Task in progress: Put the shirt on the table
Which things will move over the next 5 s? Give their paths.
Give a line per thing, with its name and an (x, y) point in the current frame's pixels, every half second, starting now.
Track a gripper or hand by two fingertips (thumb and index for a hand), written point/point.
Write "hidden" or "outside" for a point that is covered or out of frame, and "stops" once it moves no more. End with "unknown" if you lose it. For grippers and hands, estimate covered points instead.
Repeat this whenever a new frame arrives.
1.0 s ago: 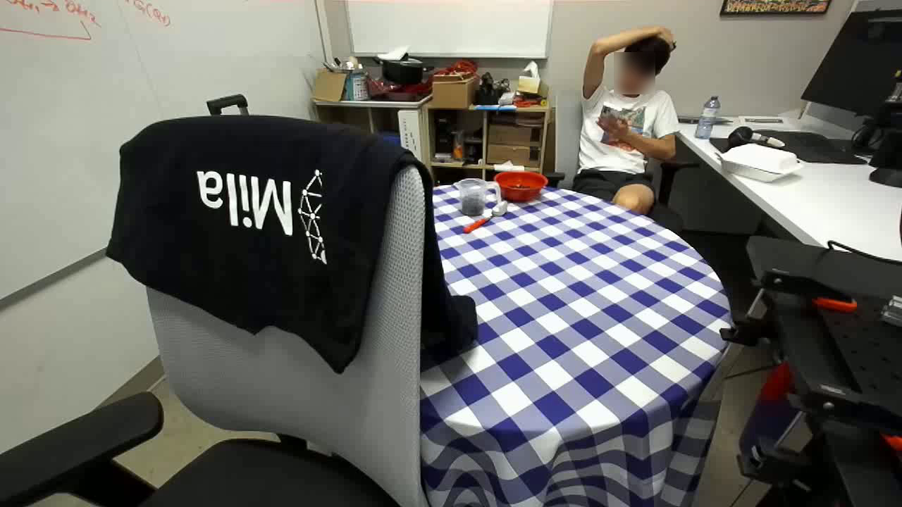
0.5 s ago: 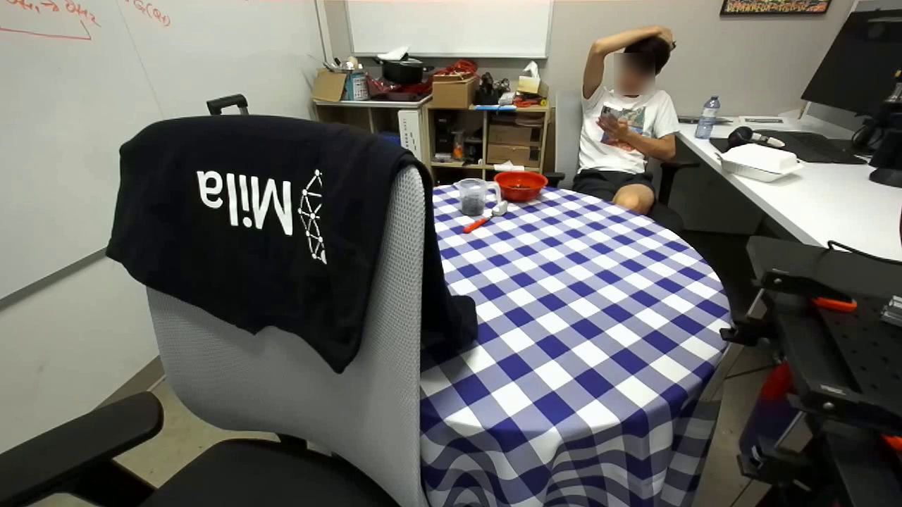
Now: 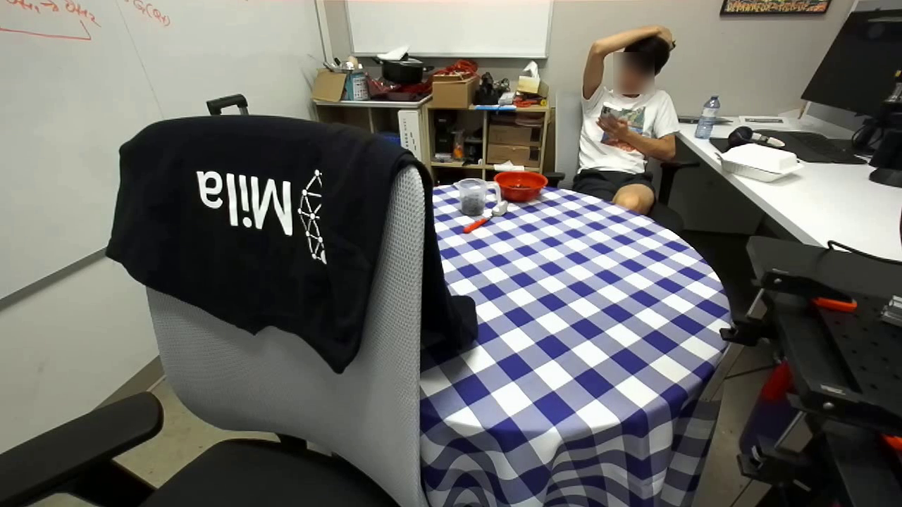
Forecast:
human hand on the left: (658, 41)/(674, 46) (658, 41)/(674, 46) (658, 41)/(674, 46) (659, 39)/(674, 45) (664, 34)/(675, 37) (658, 43)/(671, 45) (660, 59)/(674, 54) (652, 56)/(662, 45) (648, 57)/(659, 46) (650, 67)/(664, 57) (653, 77)/(669, 70)
gripper: outside (525, 46)/(572, 33) (479, 73)/(527, 61) (420, 74)/(458, 62) (363, 101)/(392, 97) (355, 108)/(381, 106) (362, 119)/(405, 124) (360, 133)/(414, 136) (351, 142)/(407, 145) (355, 164)/(381, 166) (367, 165)/(369, 165)

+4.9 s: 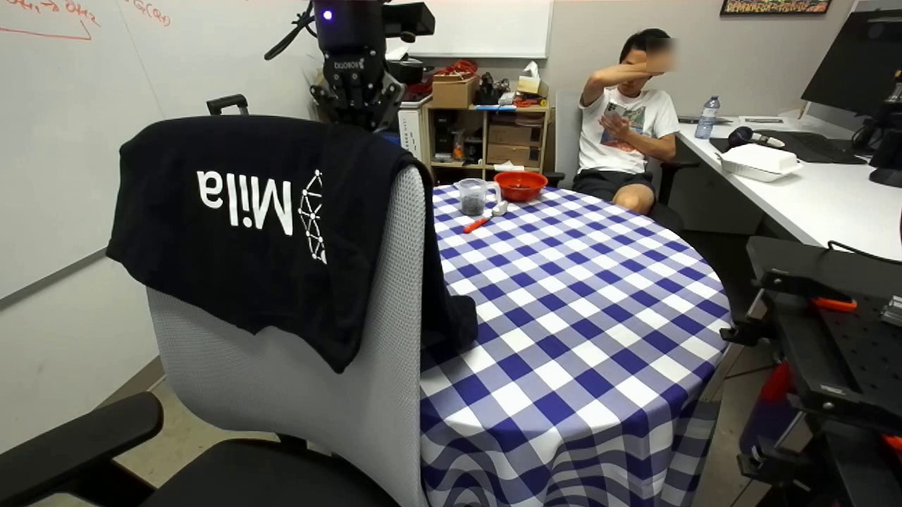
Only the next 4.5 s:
black T-shirt with white logo: (293, 228) (298, 217) (306, 192) (320, 163) (379, 153) (503, 179) (533, 245) (543, 257) stops
human hand on the left: (653, 76)/(669, 68) (653, 82)/(663, 84) (655, 55)/(669, 51) (631, 65)/(641, 60) (620, 70)/(629, 65) outside (622, 72)/(629, 70) (616, 76)/(623, 76) stops
gripper: (367, 167)/(369, 167) (366, 107)/(368, 107) (386, 19)/(388, 20) outside outside outside outside outside (543, 30)/(563, 34) (518, 90)/(509, 99)

